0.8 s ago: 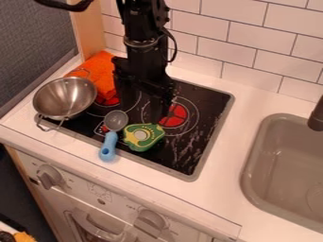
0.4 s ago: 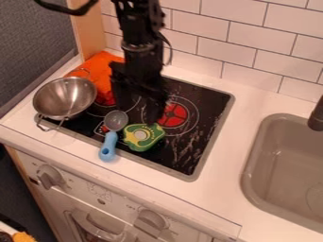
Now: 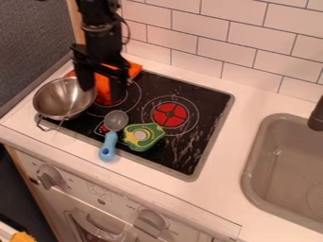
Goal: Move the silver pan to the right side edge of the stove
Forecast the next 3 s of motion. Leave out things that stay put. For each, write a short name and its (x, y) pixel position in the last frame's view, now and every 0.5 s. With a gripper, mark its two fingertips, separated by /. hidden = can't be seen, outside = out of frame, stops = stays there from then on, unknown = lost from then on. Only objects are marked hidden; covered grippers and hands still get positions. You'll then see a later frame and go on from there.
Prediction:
silver pan: (65, 99) (65, 99) (76, 95) (102, 85) (129, 74) (158, 83) (186, 92)
black robot gripper: (87, 90)/(117, 101) (85, 101)/(110, 110) (95, 102)/(114, 110) (122, 91)/(135, 96) (149, 79)/(155, 82) (174, 88)/(183, 94) (199, 97)/(211, 106)

